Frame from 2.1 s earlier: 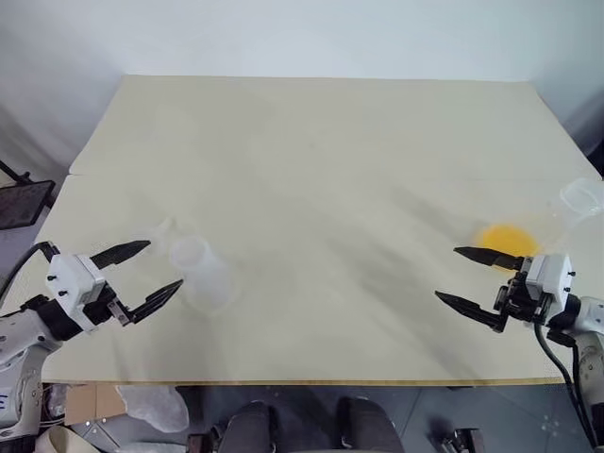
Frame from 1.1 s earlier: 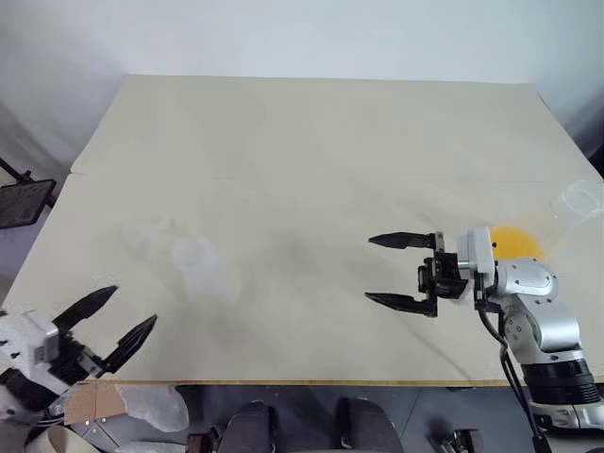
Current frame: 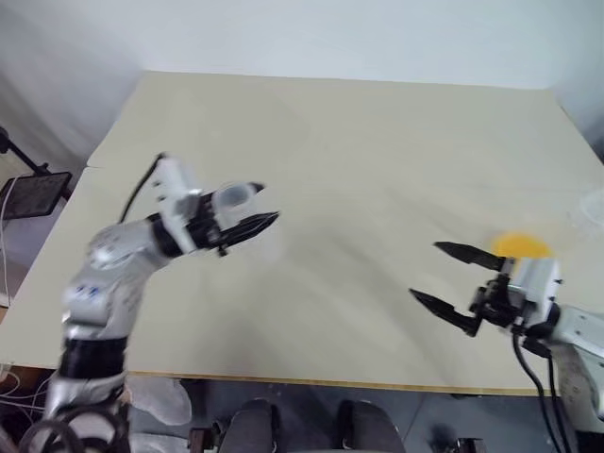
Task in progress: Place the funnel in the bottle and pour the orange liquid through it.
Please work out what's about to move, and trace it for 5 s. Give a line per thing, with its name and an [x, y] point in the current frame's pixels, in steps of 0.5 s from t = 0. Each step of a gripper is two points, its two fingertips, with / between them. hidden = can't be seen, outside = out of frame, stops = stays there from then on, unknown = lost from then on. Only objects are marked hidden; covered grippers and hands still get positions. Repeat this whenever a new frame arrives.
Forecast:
small frosted plastic flask: [249, 226] [355, 228] stops
clear plastic funnel: [162, 231] [157, 233] [154, 233] hidden [153, 233] [157, 232] [154, 229] [151, 222] [149, 213] [147, 204] [153, 215]
large clear plastic bottle: [554, 235] [548, 230] stops
left gripper: [265, 186]/[280, 213] [383, 197]/[392, 225] [388, 196]/[395, 241] [290, 176]/[302, 220] [130, 258]/[171, 277] [98, 270]/[148, 278] [137, 221]/[174, 227] [138, 217]/[172, 221] [130, 228]/[170, 230] [121, 238]/[168, 238] [128, 232]/[174, 233]
right gripper: [433, 243]/[409, 289] [542, 262]/[487, 292] [528, 260]/[473, 290] [480, 243]/[439, 275] [395, 239]/[376, 286] [369, 241]/[360, 291] stops

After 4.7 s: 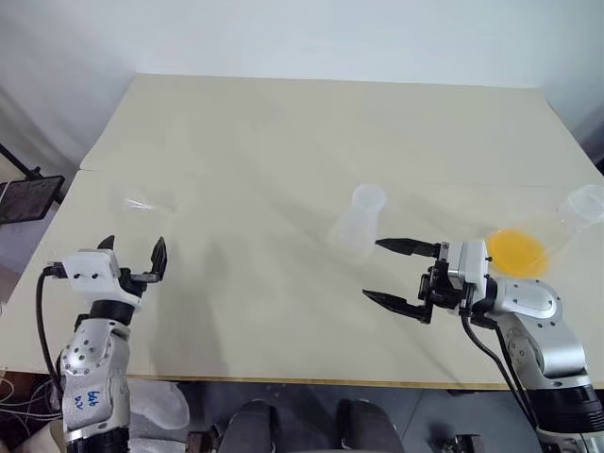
clear plastic funnel: [145, 202] [158, 224] [162, 233] [162, 235] [167, 231] [174, 224] [185, 186] [255, 152] [337, 148] [354, 163] [369, 179]
left gripper: [114, 235]/[162, 236] [138, 230]/[182, 232] [147, 229]/[186, 231] [150, 233]/[190, 237] [161, 225]/[198, 228] [172, 220]/[187, 221] [183, 192]/[186, 194] [246, 158]/[250, 163] [321, 148]/[323, 158] [350, 156]/[341, 178] [374, 159]/[356, 198]
right gripper: [375, 242]/[362, 291] [372, 240]/[358, 288] [371, 239]/[357, 286] [372, 240]/[357, 288] [373, 240]/[357, 288] [375, 241]/[358, 288] [401, 248]/[380, 293] [447, 254]/[413, 295] [475, 257]/[430, 293] [469, 257]/[425, 293] [464, 257]/[420, 292]

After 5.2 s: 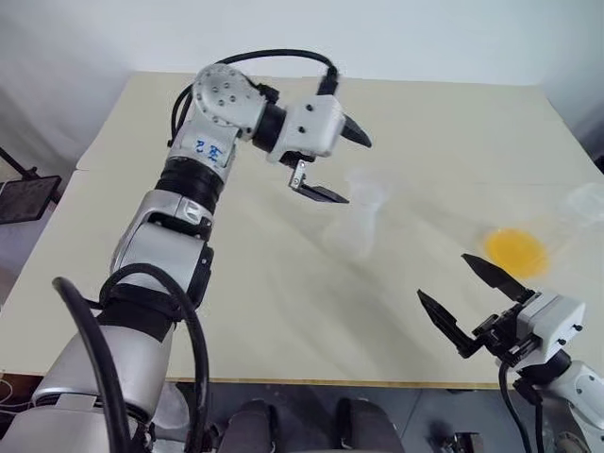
large clear plastic bottle: [547, 231] [549, 233] [536, 225] [546, 229] [547, 229] [548, 229] [531, 211] [486, 166] [450, 126] [442, 120] [442, 113]
left gripper: [372, 146]/[350, 202] [254, 191]/[266, 232] [280, 202]/[295, 245] [279, 213]/[292, 257] [280, 213]/[294, 258] [280, 211]/[294, 256] [280, 207]/[296, 252] [283, 201]/[301, 243] [288, 198]/[309, 239] [290, 200]/[311, 241] [292, 201]/[313, 242]
right gripper: [462, 255]/[417, 290] [566, 249]/[506, 267] [602, 307]/[569, 318] [602, 222]/[567, 225] [602, 200]/[552, 202] [600, 187]/[546, 189] [563, 170]/[520, 179] [479, 135]/[446, 161] [408, 107]/[383, 145] [388, 114]/[383, 167] [385, 111]/[384, 169]

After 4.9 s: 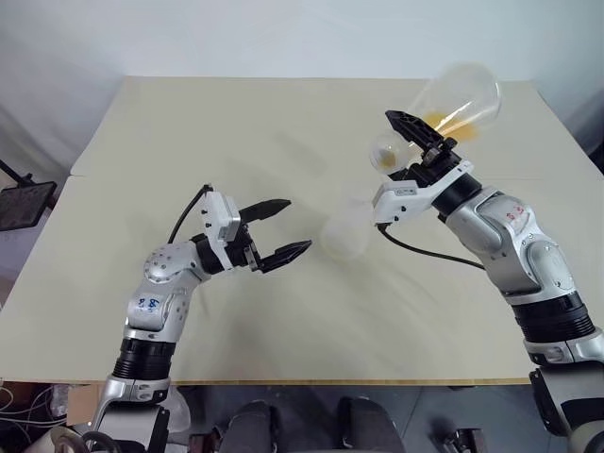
large clear plastic bottle: [442, 114] [443, 110] [442, 110] [441, 107] [444, 101] [444, 100] [442, 99] [443, 96] [444, 93] [439, 100] [489, 132]
right gripper: [385, 111]/[384, 169] [384, 111]/[385, 170] [383, 115]/[386, 172] [381, 115]/[386, 172] [381, 110]/[387, 168] [381, 109]/[387, 167] [379, 110]/[385, 168] [378, 110]/[386, 167] [376, 110]/[386, 168] [375, 113]/[384, 170] [480, 101]/[445, 135]

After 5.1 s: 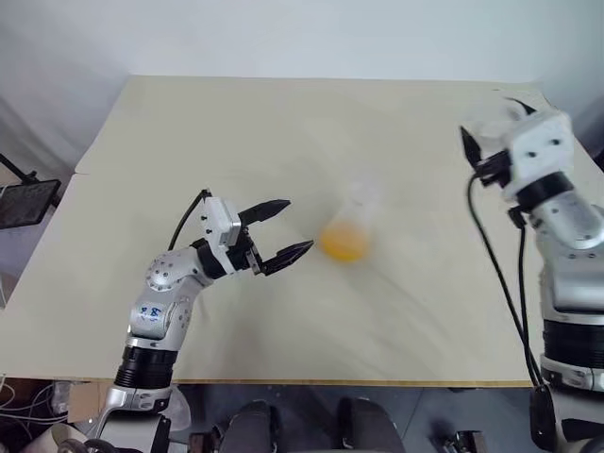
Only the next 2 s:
large clear plastic bottle: [502, 140] [557, 236] [560, 241] [552, 238] [554, 239]
left gripper: [291, 201]/[314, 242] [293, 205]/[316, 245] [293, 206]/[314, 246] [281, 208]/[302, 248] [275, 212]/[295, 251]
right gripper: [506, 98]/[461, 126] [602, 192]/[564, 193] [602, 206]/[563, 207] [602, 123]/[562, 138] [581, 94]/[513, 131]

